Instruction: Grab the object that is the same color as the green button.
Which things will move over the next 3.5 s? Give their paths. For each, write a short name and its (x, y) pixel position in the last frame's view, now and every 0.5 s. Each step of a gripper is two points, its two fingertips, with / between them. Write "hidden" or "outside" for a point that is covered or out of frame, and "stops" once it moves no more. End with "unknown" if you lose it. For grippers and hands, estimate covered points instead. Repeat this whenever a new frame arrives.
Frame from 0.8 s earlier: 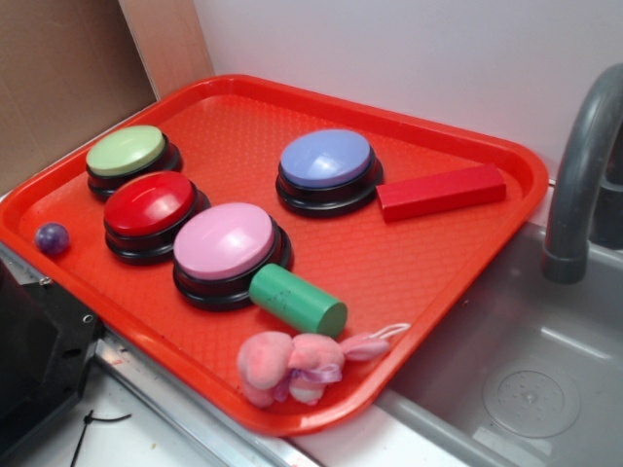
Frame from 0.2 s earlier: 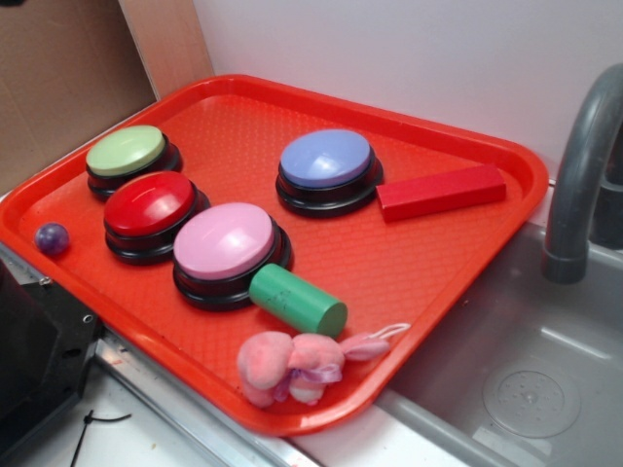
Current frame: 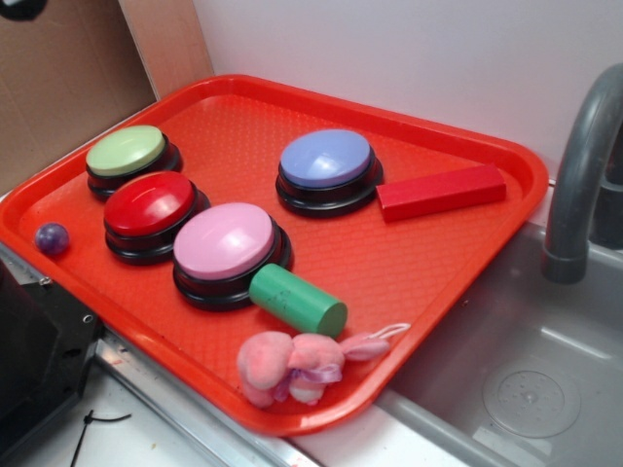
green cylinder: (298, 302) (298, 302) (298, 302) (298, 302) (298, 302) (309, 298) (274, 241) (222, 158)
pink plush bunny: (306, 364) (306, 364) (306, 364) (306, 364) (306, 364) (322, 355) (326, 353) (326, 352)
robot's right gripper: outside/(46, 11) outside/(131, 63) (315, 138)/(252, 197) (351, 232)/(278, 279) (344, 287)/(266, 332) (348, 312)/(290, 348) (312, 266)/(264, 304) (246, 146)/(233, 186)

